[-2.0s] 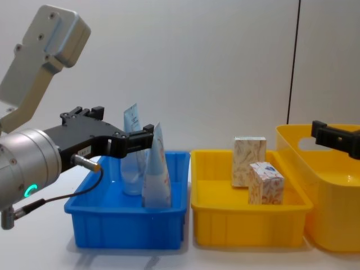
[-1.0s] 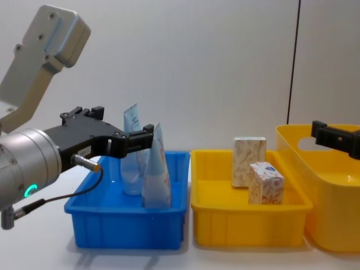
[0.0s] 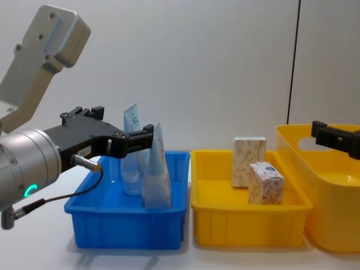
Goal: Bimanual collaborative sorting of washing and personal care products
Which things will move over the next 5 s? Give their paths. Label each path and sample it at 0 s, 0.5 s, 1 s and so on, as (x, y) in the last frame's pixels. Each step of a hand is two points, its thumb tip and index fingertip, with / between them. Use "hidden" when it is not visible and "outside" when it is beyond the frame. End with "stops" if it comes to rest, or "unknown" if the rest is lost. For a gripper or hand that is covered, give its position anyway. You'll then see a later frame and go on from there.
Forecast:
human hand with bare forearm: outside outside outside outside (200, 88)/(209, 79) (257, 157)/(273, 139) outside outside outside outside outside

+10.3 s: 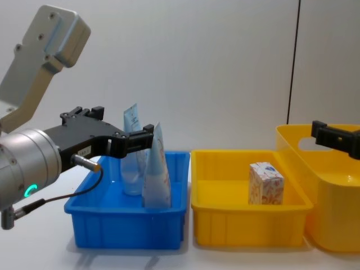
beige patterned soap box: hidden hidden hidden hidden hidden (237, 119) (249, 172) (254, 173) stops
blue and white tube with orange print: (156, 171) (156, 171) (156, 171) (156, 171) (156, 171) (156, 171) (156, 171) (156, 171) (156, 171) (151, 170) (145, 169)
human hand with black sleeve: outside outside outside outside outside (225, 104)/(254, 106) (237, 160)/(263, 160) (236, 163)/(273, 166) (235, 151)/(277, 165) (173, 111)/(188, 131) (123, 124)/(152, 149)

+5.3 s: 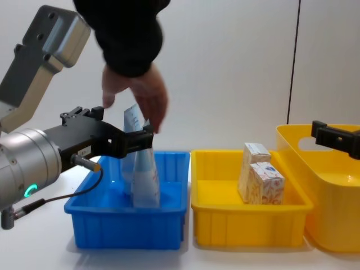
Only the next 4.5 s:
beige patterned soap box: (254, 173) (254, 173) (254, 173) (254, 173) (254, 173) (254, 173) (244, 173) stops
orange patterned soap box with blue logo: (266, 188) (266, 188) (266, 188) (265, 188) (261, 188) (252, 188) stops
blue and white tube with orange print: (146, 169) (146, 169) (137, 169) (132, 169) stops
light blue tube: (133, 151) (148, 154) stops
human hand with black sleeve: (107, 106)/(155, 131) (139, 125)/(152, 137) (129, 131)/(142, 153) (173, 152)/(194, 172) (243, 176)/(282, 184) (240, 159)/(285, 170) (232, 161)/(263, 169) (232, 67)/(248, 54) outside outside

